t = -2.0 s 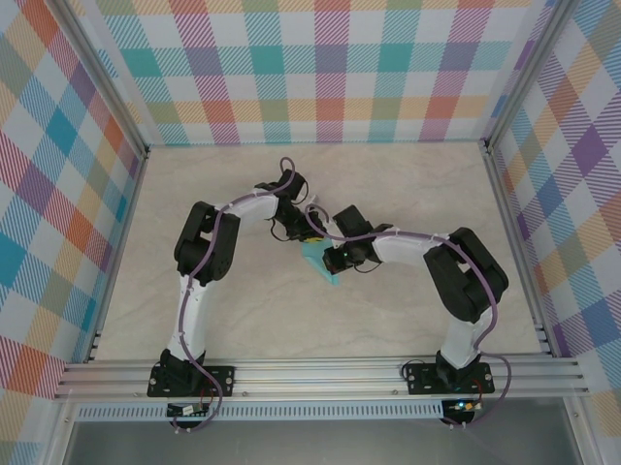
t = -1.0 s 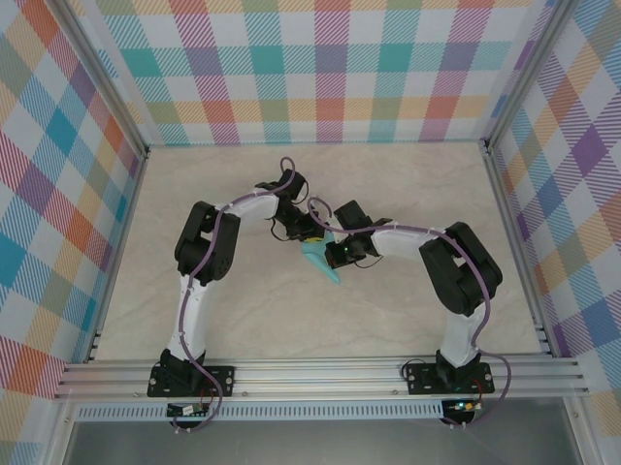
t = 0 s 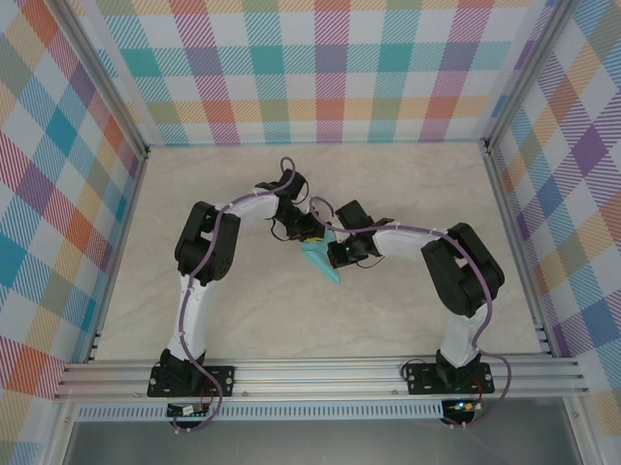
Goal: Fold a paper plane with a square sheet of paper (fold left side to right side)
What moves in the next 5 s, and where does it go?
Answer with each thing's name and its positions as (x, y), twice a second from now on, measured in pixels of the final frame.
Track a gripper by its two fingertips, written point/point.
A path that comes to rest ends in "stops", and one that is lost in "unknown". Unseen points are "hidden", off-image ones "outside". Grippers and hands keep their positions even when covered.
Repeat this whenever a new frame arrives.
robot's left gripper: (321, 241)/(324, 240) (321, 241)/(324, 240) (321, 241)/(325, 240) (316, 237)/(322, 236) (305, 238)/(308, 237) (318, 253)/(321, 252) (315, 260)/(318, 260) stops
robot's right gripper: (332, 259)/(333, 259) (333, 259)/(333, 259) (334, 259)/(334, 259) (334, 260)/(334, 260) (334, 260)/(334, 260) (333, 260)/(333, 260) (333, 261)/(333, 261) (333, 260)/(333, 260) (331, 251)/(340, 248) (323, 268)/(328, 267) (327, 276)/(332, 276)

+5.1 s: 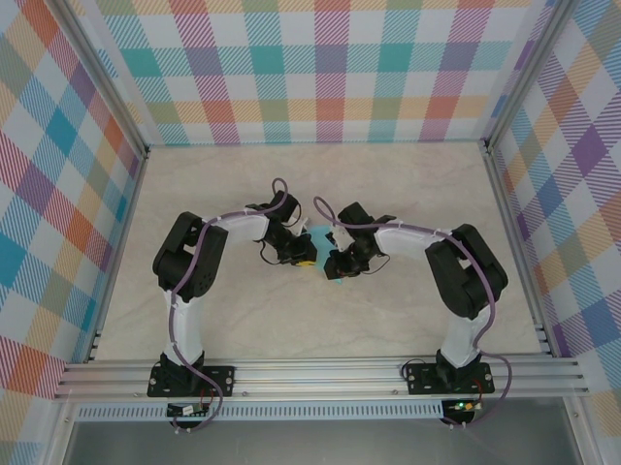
robot's left gripper: (313, 263)/(315, 263) (313, 263)/(315, 262) (313, 263)/(315, 262) (313, 261)/(316, 260) (326, 269)/(328, 269) (326, 273)/(328, 272) (327, 272)/(328, 272) (316, 263)/(317, 263) (299, 247)/(301, 247) (323, 260)/(324, 260) (321, 264)/(322, 264)

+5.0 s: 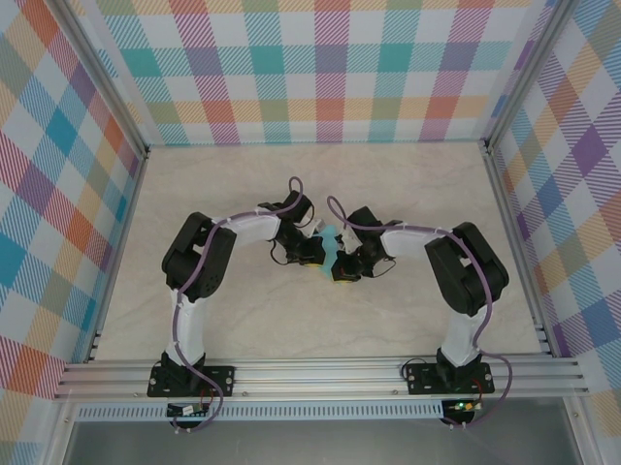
robot's left gripper: (321, 264)/(322, 264) (321, 265)/(322, 264) (322, 265)/(322, 265) (322, 265)/(322, 265) (322, 265)/(323, 265) (331, 271)/(331, 271) (330, 275)/(330, 275) (324, 270)/(324, 270) (299, 256)/(301, 256) (288, 251)/(302, 246) (301, 250)/(314, 244)
robot's right gripper: (334, 282)/(334, 282) (338, 284)/(338, 284) (352, 295)/(352, 295) (335, 281)/(335, 281) (336, 283)/(336, 283) (336, 283)/(336, 283) (336, 283)/(336, 283) (336, 283)/(336, 283) (334, 282)/(334, 282) (339, 270)/(355, 270) (336, 260)/(353, 259)

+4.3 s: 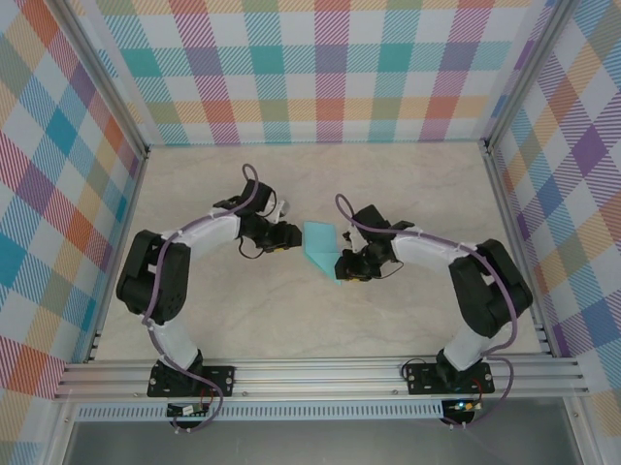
robot's left gripper: (288, 247)/(300, 244) (298, 250)/(311, 243) (311, 244)/(319, 240) (316, 241)/(321, 238) (315, 240)/(321, 237) (314, 236)/(323, 231) (293, 226)/(308, 217) (275, 243)/(290, 232) (297, 252)/(306, 247) (314, 247)/(320, 243) (315, 252)/(321, 249)
robot's right gripper: (338, 278)/(345, 279) (336, 261)/(353, 260) (341, 257)/(360, 254) (323, 277)/(342, 268) (322, 271)/(336, 264) (326, 271)/(335, 266) (329, 272)/(334, 269) stops

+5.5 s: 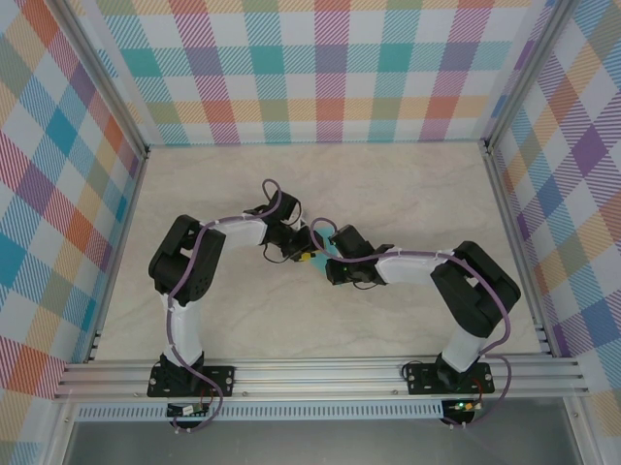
robot's right gripper: (330, 273)/(334, 272) (329, 273)/(334, 272) (329, 273)/(334, 272) (324, 273)/(335, 271) (324, 271)/(337, 269) (338, 246)/(348, 248) (326, 244)/(332, 247) (326, 243)/(331, 246) (326, 243)/(330, 245) (326, 242)/(331, 245) (332, 235)/(338, 238)

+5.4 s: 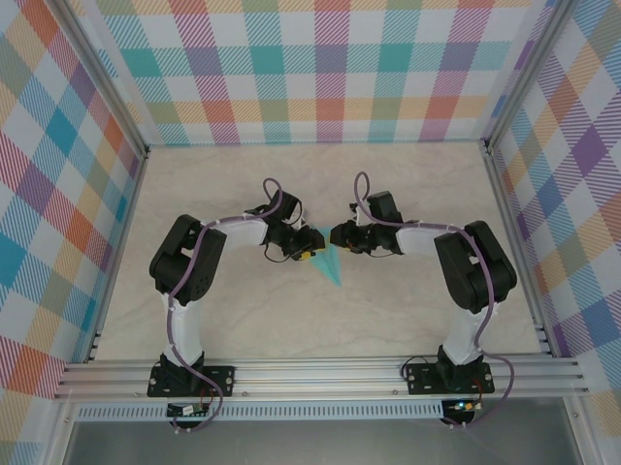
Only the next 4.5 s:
robot's right gripper: (328, 240)/(334, 243) (329, 244)/(331, 245) (332, 247)/(333, 247) (333, 247)/(334, 248) (330, 245)/(335, 246) (328, 244)/(338, 247) (326, 259)/(335, 261) (328, 261)/(333, 262) stops

